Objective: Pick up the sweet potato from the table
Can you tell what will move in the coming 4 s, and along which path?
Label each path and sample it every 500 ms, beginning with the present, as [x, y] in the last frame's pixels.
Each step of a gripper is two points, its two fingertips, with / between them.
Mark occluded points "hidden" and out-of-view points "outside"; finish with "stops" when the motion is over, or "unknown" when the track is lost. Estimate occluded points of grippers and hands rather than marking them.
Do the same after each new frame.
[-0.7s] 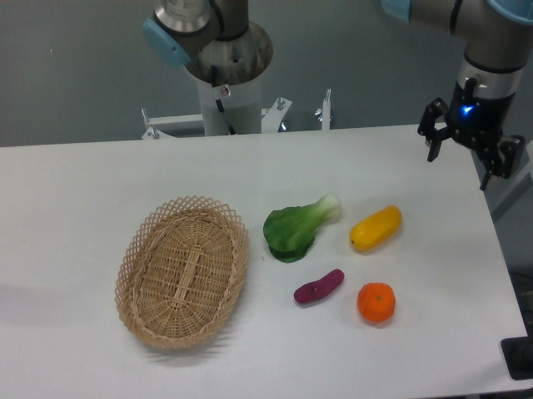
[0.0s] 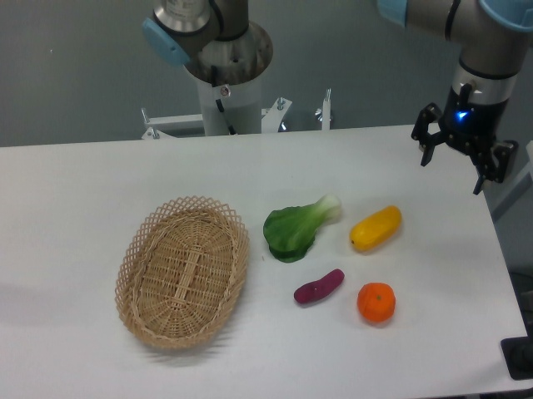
purple sweet potato: [319, 287] [319, 287] [319, 287] [319, 287] [319, 287] [319, 287] [320, 288] [332, 284] [358, 273]
gripper: [476, 189]/[428, 163] [440, 234]/[391, 210] [373, 282]/[334, 250] [343, 294]/[310, 261] [337, 305]/[306, 274] [328, 304]/[304, 280] [323, 300]/[308, 284] [329, 299]/[317, 286] [365, 287]/[349, 274]

